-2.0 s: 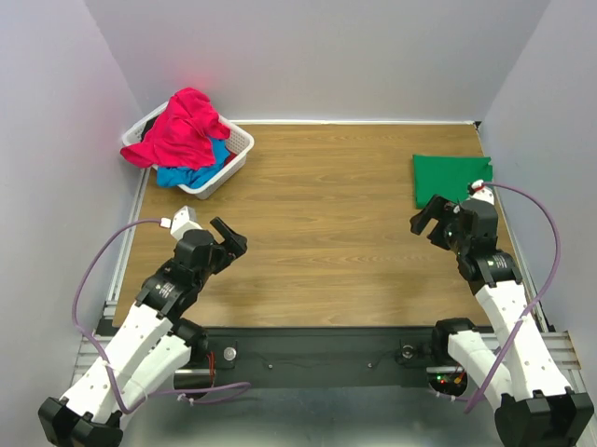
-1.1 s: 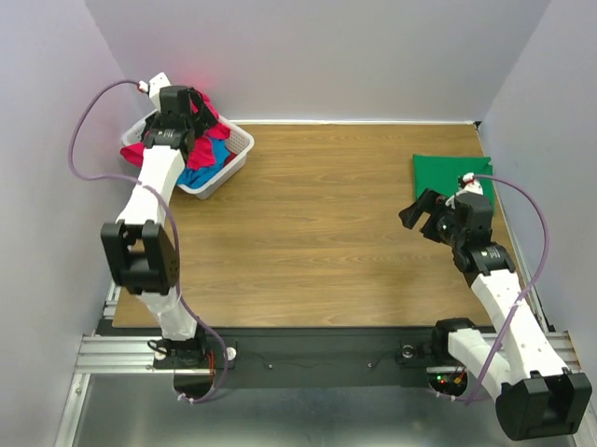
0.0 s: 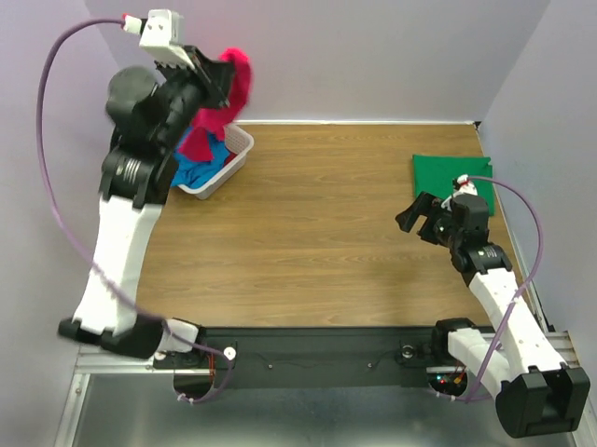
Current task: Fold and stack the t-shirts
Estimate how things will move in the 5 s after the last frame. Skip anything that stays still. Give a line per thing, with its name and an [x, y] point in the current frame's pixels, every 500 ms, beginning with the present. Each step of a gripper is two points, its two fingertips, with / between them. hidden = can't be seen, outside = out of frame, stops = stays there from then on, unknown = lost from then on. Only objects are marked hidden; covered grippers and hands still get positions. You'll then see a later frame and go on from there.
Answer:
bright red t-shirt: [207, 108] [324, 237] [312, 300] [312, 300] [315, 277] [339, 228] stops
robot's left gripper: [230, 61]/[233, 61] [275, 96]/[276, 97] [268, 171]/[296, 165] [242, 229]/[269, 218] [239, 233]/[266, 221] [245, 232]/[272, 221] [268, 202]/[292, 194] [274, 197]/[285, 194] [279, 201]/[279, 201] [272, 190]/[272, 190] [260, 206]/[261, 206]
robot's right gripper: [395, 216]/[421, 226] [405, 210]/[432, 220] [394, 219]/[420, 227] [329, 309]/[353, 301] [344, 289]/[346, 288] [360, 204]/[383, 202] [390, 208]/[421, 216] [405, 226]/[434, 238] [410, 227]/[438, 242] [401, 232]/[425, 245] [405, 252]/[408, 254]

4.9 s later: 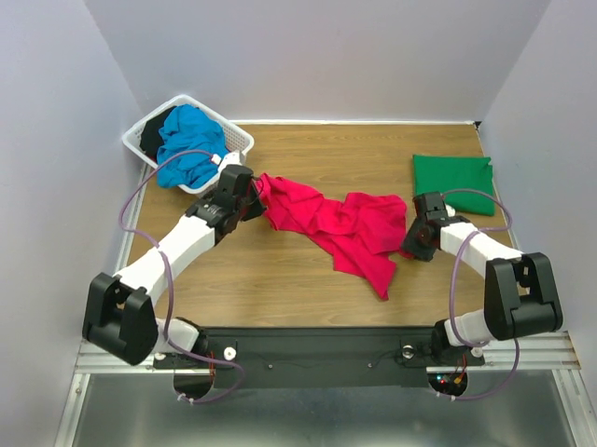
bright red t-shirt: [342, 225] [342, 228] [353, 232] [368, 235] [343, 213] [343, 213] [340, 214] [340, 215] [344, 220] stops
robot's left gripper: [262, 205]/[263, 205] [252, 197]/[252, 197] [200, 188]/[200, 188] [213, 204]/[213, 204] [224, 207]/[224, 207] [218, 216]/[218, 216] [195, 226]/[219, 205] [199, 251]/[221, 230] [206, 263]/[227, 241] [212, 265]/[226, 250] [228, 256]/[228, 256]
robot's right gripper: [402, 250]/[412, 256] [415, 205]/[415, 205] [482, 151]/[482, 151] [452, 115]/[452, 115] [381, 108]/[409, 115] [377, 192]/[406, 199] [355, 260]/[383, 265] [366, 254]/[393, 265] [386, 248]/[413, 262] [384, 238]/[410, 252] [394, 234]/[422, 250]

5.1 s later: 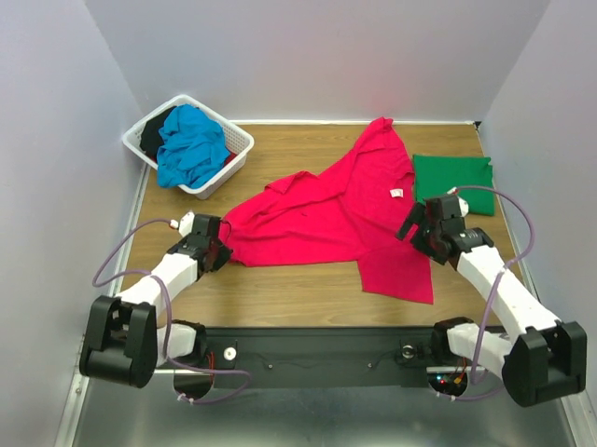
bright red t-shirt: [344, 220] [344, 220] [344, 220] [344, 221] [338, 212] [329, 194] [375, 227] [356, 271] [331, 275] [324, 272] [323, 276]
robot's left gripper: [227, 257]/[227, 257] [221, 243]/[221, 243] [220, 244]/[220, 244] [219, 245]/[219, 245] [220, 240]/[220, 240] [178, 159]/[178, 159] [102, 162]/[102, 162] [162, 157]/[162, 157] [228, 201]/[228, 201] [233, 191]/[233, 191] [223, 192]/[223, 192]
robot's right gripper: [399, 235]/[427, 251] [411, 253]/[437, 276] [414, 275]/[435, 301] [418, 293]/[428, 304] [422, 247]/[422, 247] [519, 120]/[519, 120] outside [581, 79]/[581, 79] [409, 161]/[409, 161] [402, 160]/[402, 160] [411, 192]/[411, 192]

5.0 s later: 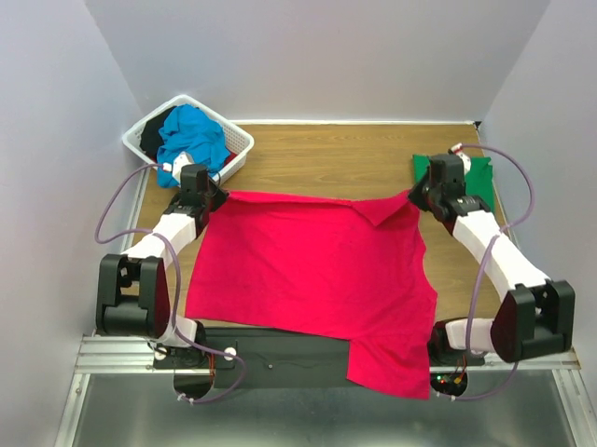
bright red t-shirt: [323, 276] [323, 284] [323, 287] [323, 288] [323, 288] [324, 281] [323, 279] [323, 279] [324, 275] [331, 256] [331, 256]
robot's left gripper: [223, 192]/[223, 192] [219, 208]/[219, 208] [215, 220]/[215, 220] [197, 238]/[219, 218] [218, 221]/[241, 203] [217, 224]/[240, 207] [207, 227]/[230, 210] [200, 217]/[224, 198] [211, 229]/[234, 211] [213, 221]/[235, 204] [197, 214]/[221, 194]
robot's right gripper: [411, 193]/[411, 193] [415, 231]/[415, 231] [411, 269]/[411, 269] [406, 261]/[425, 276] [412, 237]/[422, 243] [414, 228]/[421, 232] [431, 215]/[445, 225] [407, 211]/[414, 214] [393, 214]/[395, 215] [391, 191]/[394, 192] [385, 178]/[413, 185]

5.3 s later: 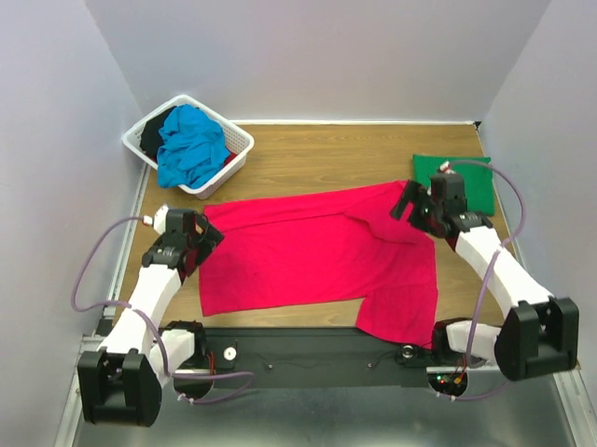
bright red t-shirt: [330, 256] [330, 256] [330, 256] [332, 253] [336, 246] stops
robot's left gripper: [198, 260]/[219, 236] [215, 252]/[237, 230] [233, 212]/[257, 195] [241, 201]/[264, 187] [249, 192]/[272, 178] [247, 189]/[272, 176] [222, 219]/[247, 199] [208, 277]/[230, 253] [214, 290]/[235, 265] [219, 282]/[231, 268] [223, 285]/[230, 276]
robot's right gripper: [392, 211]/[419, 223] [390, 226]/[417, 239] [371, 190]/[396, 200] [377, 183]/[403, 192] [388, 176]/[414, 185] [388, 169]/[415, 178] [401, 203]/[428, 217] [405, 243]/[429, 264] [410, 244]/[434, 265] stops

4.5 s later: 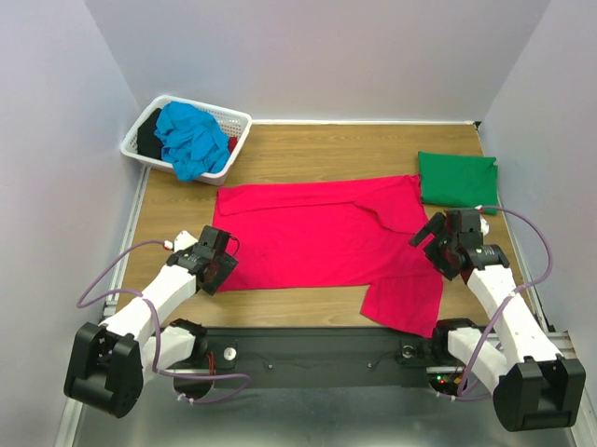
bright red t-shirt: [336, 244] [336, 244] [336, 244] [336, 244] [336, 244] [336, 244] [336, 244] [336, 243] [334, 240] [330, 232] [326, 223]
robot's left gripper: [218, 284]/[231, 267] [222, 284]/[230, 276] [226, 288]/[233, 279] [229, 286]/[233, 281] [231, 282]/[231, 282] [232, 278]/[232, 278] [233, 276]/[233, 276] [233, 275]/[233, 275] [231, 278]/[231, 278] [232, 271]/[232, 271] [227, 253]/[227, 253]
robot's right gripper: [412, 242]/[435, 264] [412, 245]/[435, 268] [408, 249]/[433, 270] [405, 248]/[429, 269] [404, 256]/[428, 278] [397, 291]/[424, 311] [393, 309]/[416, 320] [390, 310]/[404, 315] [400, 304]/[400, 304] [395, 260]/[395, 260] [395, 231]/[395, 231]

